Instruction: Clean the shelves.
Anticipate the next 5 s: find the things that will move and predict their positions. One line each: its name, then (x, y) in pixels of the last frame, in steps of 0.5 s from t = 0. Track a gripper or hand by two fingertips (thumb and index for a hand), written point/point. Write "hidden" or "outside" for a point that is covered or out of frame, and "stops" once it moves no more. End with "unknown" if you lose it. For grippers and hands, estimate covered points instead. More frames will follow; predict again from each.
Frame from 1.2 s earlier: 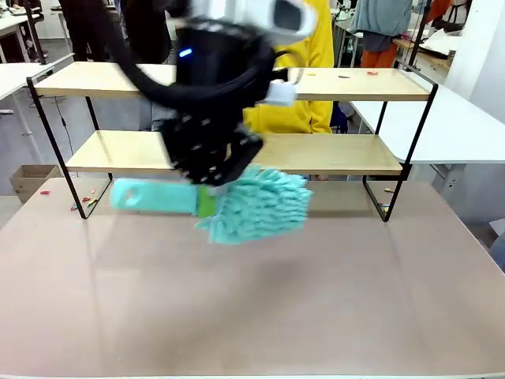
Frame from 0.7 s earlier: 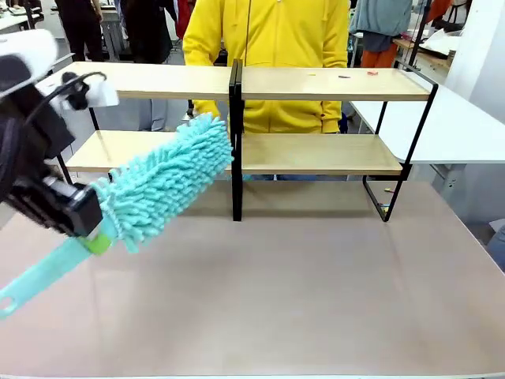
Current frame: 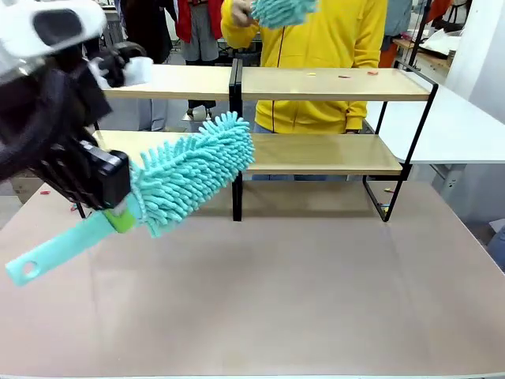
teal microfiber duster: (148, 196) (73, 174) (28, 160) (32, 164) (38, 170) hidden hidden hidden (43, 96) (85, 235) (92, 251)
teal microfiber duster: (278, 8) (297, 34) (327, 50) (366, 50) (366, 73) (322, 130) (296, 164) hidden hidden hidden hidden
small yellow scrap: (312, 74) hidden hidden hidden hidden hidden (425, 193) stops
small dark pink scrap: (344, 77) (344, 77) (360, 77) (413, 103) (446, 152) (423, 177) (409, 192) stops
human hand on the left: (252, 8)/(252, 19) (287, 20)/(283, 29) (320, 29)/(315, 37) (345, 31)/(342, 40) (339, 51)/(336, 59) (295, 97)/(292, 106) (269, 125)/(265, 134) outside outside outside outside
robot's left gripper: (116, 230)/(110, 229) outside outside outside outside outside outside outside outside outside (4, 268)/(9, 271)
robot's right gripper: outside/(500, 93) outside/(500, 93) outside/(500, 93) outside/(500, 93) outside/(500, 93) outside/(500, 93) outside/(500, 93) outside/(500, 93) (485, 132)/(456, 129) (422, 222)/(404, 191) (421, 219)/(401, 190)

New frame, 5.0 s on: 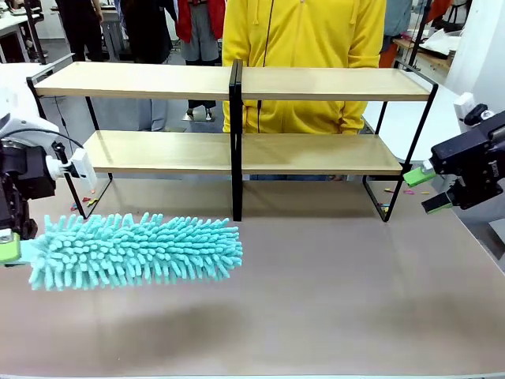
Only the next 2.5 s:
teal microfiber duster: (92, 251) (107, 254) (122, 257) (129, 263) (136, 270) (140, 274)
robot's left gripper: (4, 268)/(9, 271) (56, 280)/(58, 282) (65, 270)/(68, 277) (58, 243)/(50, 247) (42, 197)/(43, 212) (24, 163)/(43, 184)
robot's right gripper: (421, 219)/(401, 190) (423, 218)/(404, 188) (423, 219)/(404, 189) (423, 219)/(404, 190) (420, 208)/(405, 171) (421, 196)/(413, 148)

